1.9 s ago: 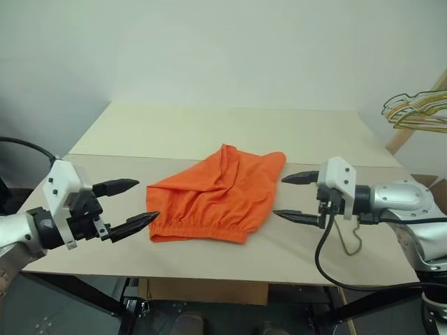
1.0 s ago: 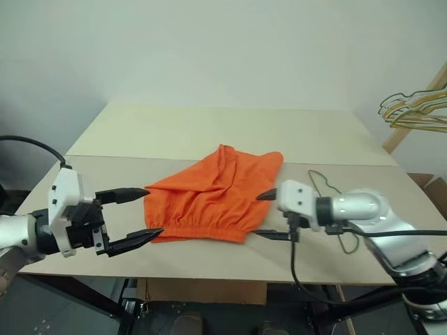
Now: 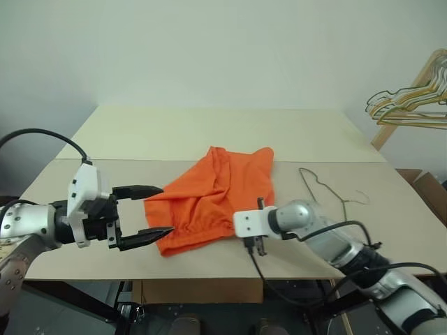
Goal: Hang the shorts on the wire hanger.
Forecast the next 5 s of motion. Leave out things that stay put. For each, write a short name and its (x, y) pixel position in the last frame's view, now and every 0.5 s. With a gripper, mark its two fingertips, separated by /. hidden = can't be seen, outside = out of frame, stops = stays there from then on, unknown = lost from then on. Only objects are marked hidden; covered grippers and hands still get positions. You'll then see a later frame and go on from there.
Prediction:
orange shorts: (214, 200) (242, 189) (240, 188) (239, 188) (238, 184) (232, 171) (236, 193) (232, 202) (226, 204) (226, 203) (222, 201)
olive green wire hanger: (330, 201) (312, 195) (311, 195) (309, 196) (311, 195) (307, 194) (307, 196) (301, 195) (292, 192) stops
left gripper: (164, 191)/(175, 228) (173, 189)/(183, 226) (176, 187)/(184, 224) (182, 192)/(188, 230) (184, 191)/(189, 229) (187, 191)/(191, 229) (199, 182)/(198, 220) (231, 188)/(220, 217) (231, 190)/(226, 211) (224, 196)/(222, 200) (207, 191)/(205, 197)
right gripper: (241, 223)/(241, 227) (283, 181)/(281, 186) (298, 174)/(300, 198) (258, 219)/(260, 253) (254, 224)/(254, 228) (247, 203)/(247, 207) (266, 240)/(268, 245) (267, 251)/(270, 257) (264, 250)/(267, 256) (263, 248)/(266, 254) (263, 243)/(265, 249)

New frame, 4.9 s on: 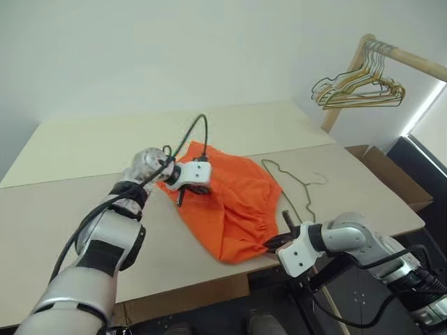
orange shorts: (223, 201) (220, 201) (218, 202) (216, 202) (215, 201) (213, 200) (208, 204) (203, 198) (199, 84) (199, 115) (188, 194)
olive green wire hanger: (293, 192) (296, 193) (300, 194) (301, 195) (300, 195) (299, 195) (302, 195) (307, 195) (297, 191) (293, 189) (298, 193)
left gripper: (211, 189)/(210, 193) (189, 200)/(185, 217) (167, 211)/(160, 240) (158, 219)/(149, 254) (162, 224)/(156, 244) (157, 227)/(156, 231) (143, 235)/(143, 239) (134, 207)/(133, 211) outside (152, 186)/(149, 192) (145, 242)/(143, 246)
right gripper: (263, 244)/(265, 250) (262, 240)/(265, 245) (262, 235)/(265, 240) (262, 232)/(264, 236) (261, 231)/(264, 235) (261, 227)/(264, 232) (259, 219)/(262, 224) (258, 193)/(260, 198) outside (254, 183)/(254, 187) (249, 201)/(250, 206)

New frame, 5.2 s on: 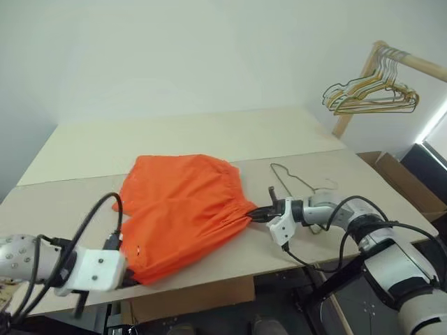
orange shorts: (180, 214) (185, 226) (191, 232) (189, 233) (184, 235) stops
olive green wire hanger: (301, 195) (302, 196) (306, 198) (304, 197) (299, 195) (289, 196) (296, 150) (266, 138) (232, 136) (228, 133) (228, 140)
left gripper: (141, 279)/(140, 283) (147, 284)/(139, 307) (156, 236)/(152, 277) (181, 180)/(191, 218) (199, 179)/(207, 214) (198, 181)/(207, 216) (198, 165)/(209, 200) (195, 155)/(205, 186) (192, 156)/(199, 185) (195, 168)/(200, 187) (194, 174)/(196, 182)
right gripper: (246, 214)/(248, 218) (257, 221)/(263, 239) (287, 214)/(285, 240) (317, 200)/(302, 222) (319, 202)/(308, 224) (316, 210)/(315, 213) (323, 174)/(323, 179) (309, 150)/(309, 154) (293, 125)/(292, 128) (292, 121)/(291, 126) (292, 132)/(288, 141)

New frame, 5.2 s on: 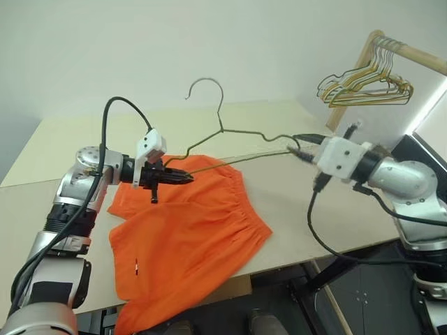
orange shorts: (181, 234) (180, 235) (184, 233) (188, 232) (189, 232) (188, 233) (189, 233) (193, 231) (189, 231) (188, 233) (187, 235)
olive green wire hanger: (228, 142) (218, 174) (223, 182) (226, 182) (259, 191) (310, 211) (302, 216) (302, 216) (292, 211) (280, 210) (268, 209)
left gripper: (193, 177)/(194, 180) (179, 194)/(180, 197) (183, 199)/(183, 203) (186, 197)/(185, 205) (187, 186)/(187, 207) (193, 178)/(195, 213) (195, 186)/(197, 222) (192, 188)/(195, 225) (191, 188)/(193, 225) (189, 188)/(191, 226) (187, 189)/(188, 227)
right gripper: (292, 136)/(287, 147) (278, 167)/(274, 200) (263, 186)/(262, 204) (262, 202)/(260, 206) (283, 220)/(281, 224) (313, 247)/(312, 250) (306, 254)/(305, 257) (307, 254)/(306, 257) (300, 247)/(299, 250) (288, 246)/(288, 249) (277, 244)/(276, 247)

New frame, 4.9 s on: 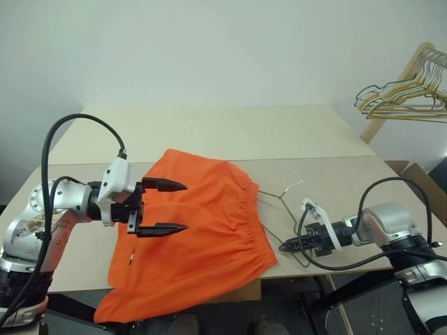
orange shorts: (187, 234) (186, 235) (191, 228) (183, 231) (176, 237) (174, 237) (173, 238) (175, 238) (174, 239) (177, 240) (199, 241)
olive green wire hanger: (270, 210) (261, 204) (256, 167) (233, 169) (219, 177) (218, 178) (218, 179) (221, 172) (223, 169) (220, 170) (211, 186)
left gripper: (187, 188)/(189, 227) (188, 190)/(188, 228) (184, 178)/(183, 216) (179, 164)/(179, 196) (177, 168)/(177, 194) (178, 183)/(178, 186) (180, 186)/(180, 189) (181, 186)/(181, 189) (181, 184)/(181, 188) (179, 185)/(179, 189) (171, 196)/(171, 200)
right gripper: (279, 246)/(279, 249) (268, 235)/(267, 238) (272, 202)/(271, 204) (262, 195)/(260, 198) (256, 194)/(254, 198) (261, 191)/(258, 198) (288, 180)/(279, 206) (323, 200)/(306, 217) (260, 234)/(249, 242) (245, 232)/(245, 235) (270, 217)/(270, 221)

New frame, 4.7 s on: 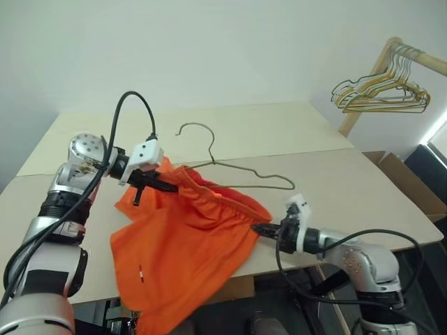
orange shorts: (184, 240) (210, 242) (212, 242) (212, 241) (210, 242) (211, 241) (207, 241) (209, 240) stops
olive green wire hanger: (219, 172) (207, 195) (202, 205) (213, 204) (213, 204) (212, 204) (210, 200) (219, 197) (220, 197) (222, 197) (227, 201)
left gripper: (178, 188)/(178, 191) (167, 202)/(166, 205) (159, 208)/(158, 211) (176, 203)/(175, 206) (175, 204)/(175, 207) (173, 202)/(172, 205) (172, 200)/(172, 203) (165, 181)/(163, 205) (163, 182)/(161, 199) (160, 183)/(159, 192) (152, 179)/(151, 184)
right gripper: (251, 225)/(251, 228) (282, 212)/(282, 216) (281, 212)/(281, 216) (281, 204)/(276, 229) (254, 174)/(250, 202) (217, 188)/(209, 207) (209, 198)/(207, 201) (217, 193)/(215, 195) (218, 193)/(217, 196) (219, 194)/(218, 197) (227, 197)/(225, 200)

